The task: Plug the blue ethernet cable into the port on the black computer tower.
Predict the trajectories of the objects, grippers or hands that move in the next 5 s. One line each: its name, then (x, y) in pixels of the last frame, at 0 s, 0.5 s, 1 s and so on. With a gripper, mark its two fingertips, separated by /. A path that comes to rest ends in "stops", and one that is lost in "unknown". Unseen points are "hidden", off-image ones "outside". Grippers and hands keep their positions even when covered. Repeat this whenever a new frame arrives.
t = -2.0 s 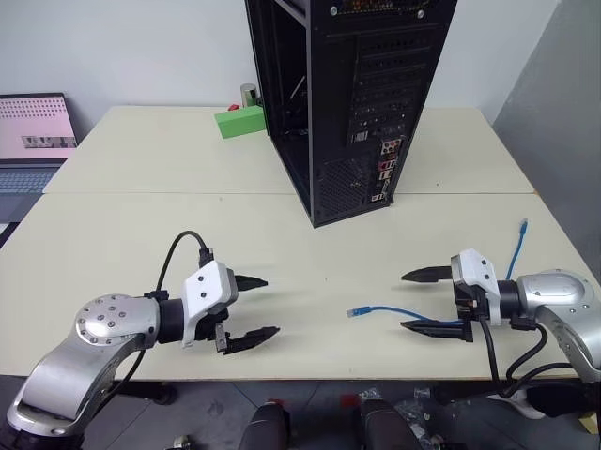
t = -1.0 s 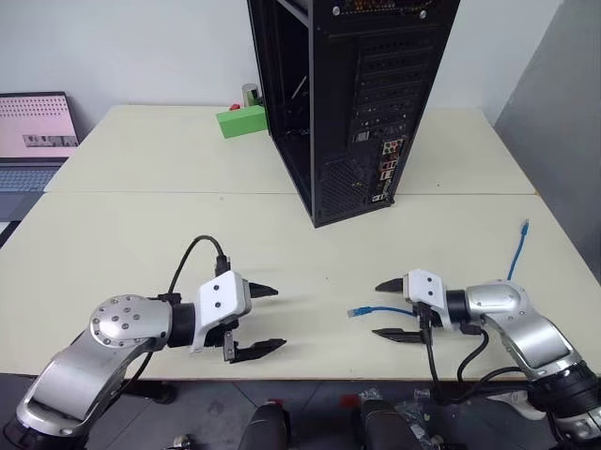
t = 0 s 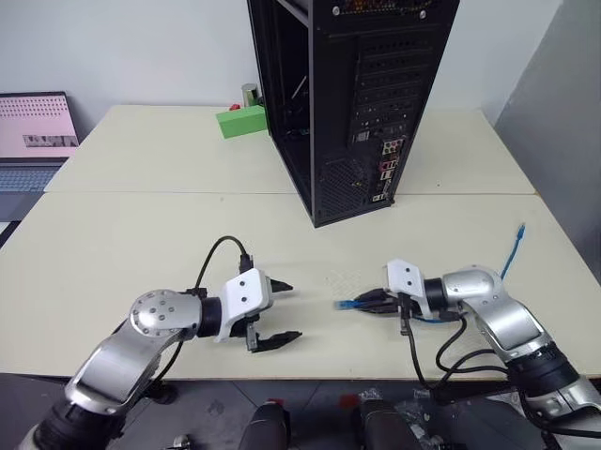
blue ethernet cable: (444, 316) (431, 313) (428, 313) (427, 315) (427, 313) (427, 313) (427, 312) (427, 314) (427, 314) (427, 314) (432, 313)
left gripper: (293, 288)/(302, 333) (314, 278)/(321, 317) (316, 292)/(317, 303) (316, 295)/(316, 304) (319, 282)/(316, 293) (324, 278)/(318, 291) (324, 275)/(319, 288) (324, 274)/(319, 288) (324, 274)/(319, 287) (324, 273)/(318, 286) (319, 262)/(320, 281)
right gripper: (353, 300)/(354, 307) (332, 295)/(332, 302) (329, 294)/(330, 301) (334, 292)/(335, 311) (354, 271)/(351, 303) (337, 271)/(330, 296) (327, 276)/(321, 292) (328, 278)/(327, 284) (331, 277)/(326, 290) (330, 280)/(326, 289) (341, 267)/(338, 273)

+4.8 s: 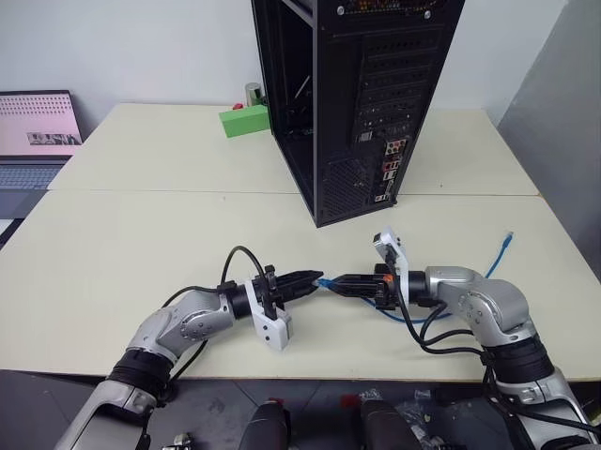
blue ethernet cable: (427, 315) (439, 309) (451, 289) (457, 275) (457, 271) (456, 269) (455, 268) (454, 267) (454, 267) (451, 265) (447, 262)
left gripper: (324, 273)/(318, 286) (311, 247)/(322, 273) (313, 206)/(346, 234) (320, 184)/(364, 210) stops
right gripper: (330, 280)/(327, 287) (357, 248)/(355, 253) (387, 206)/(385, 210) (401, 182)/(398, 186) (401, 177)/(398, 181) (398, 176)/(395, 180) (396, 175)/(393, 179) (396, 174)/(393, 178) (396, 172)/(393, 176) (391, 170)/(389, 174) (387, 169)/(384, 172)

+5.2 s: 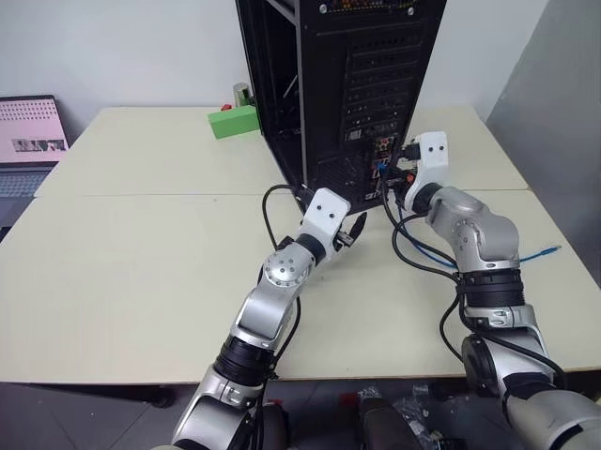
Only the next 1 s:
left gripper: (321, 185)/(366, 211) (321, 185)/(366, 212) (300, 188)/(340, 221)
right gripper: (386, 168)/(383, 172) (392, 160)/(380, 167) (433, 171)/(402, 191)

